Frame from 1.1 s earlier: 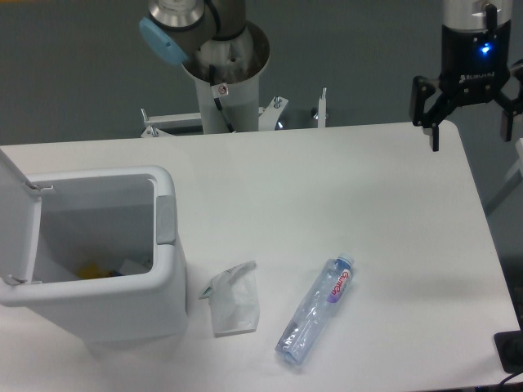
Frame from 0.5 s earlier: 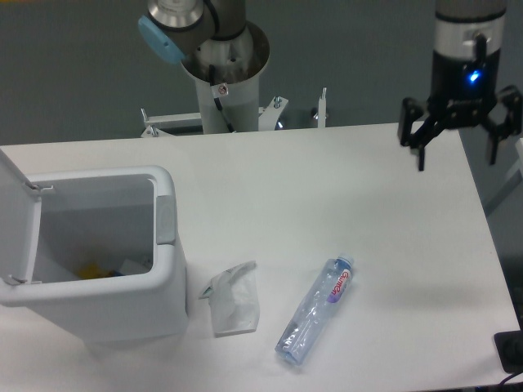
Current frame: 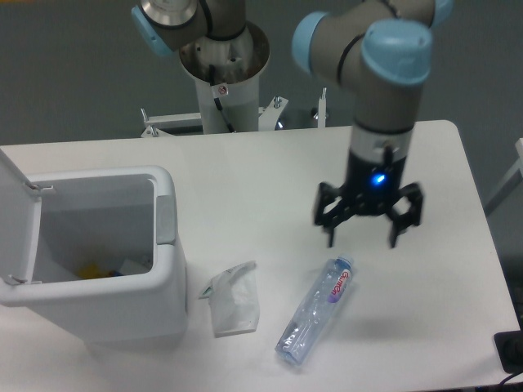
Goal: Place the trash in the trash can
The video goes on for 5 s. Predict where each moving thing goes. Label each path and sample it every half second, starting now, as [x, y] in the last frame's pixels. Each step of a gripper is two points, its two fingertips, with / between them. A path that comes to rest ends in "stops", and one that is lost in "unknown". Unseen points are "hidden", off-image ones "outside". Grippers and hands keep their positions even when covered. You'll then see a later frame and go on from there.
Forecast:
white plastic wrapper: [234, 300] [234, 300] [234, 300] [235, 300] [250, 309] [268, 318] [239, 276] [148, 226] [134, 244] [137, 253] [137, 253]
gripper: [396, 238]/[339, 240] [297, 284]/[249, 273] [259, 306]/[215, 293] [236, 313]/[217, 307] [227, 312]/[227, 312] [261, 319]/[261, 319] [266, 283]/[266, 283] [118, 205]/[118, 205] [124, 203]/[54, 175] [300, 234]/[229, 224] [426, 291]/[366, 296]

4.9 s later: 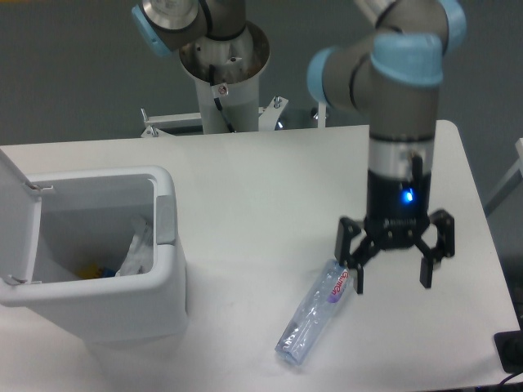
white plastic wrapper: [137, 253] [137, 253] [137, 253] [137, 253] [137, 253] [137, 253] [137, 253] [137, 253] [136, 255] [132, 261] [131, 265]
clear plastic water bottle: [315, 311] [315, 311] [315, 311] [315, 311] [317, 311] [319, 311] [321, 303] [290, 268] [153, 240] [97, 263] [80, 275]
gripper: [424, 274]/[362, 280] [383, 325]/[329, 322] [342, 342]/[295, 331] [322, 350]/[279, 332] [311, 353]/[272, 335] [303, 349]/[279, 338] [340, 355]/[307, 349] [345, 292]/[299, 292] [158, 285]/[106, 275] [87, 296]/[8, 268] [244, 281]/[159, 267]

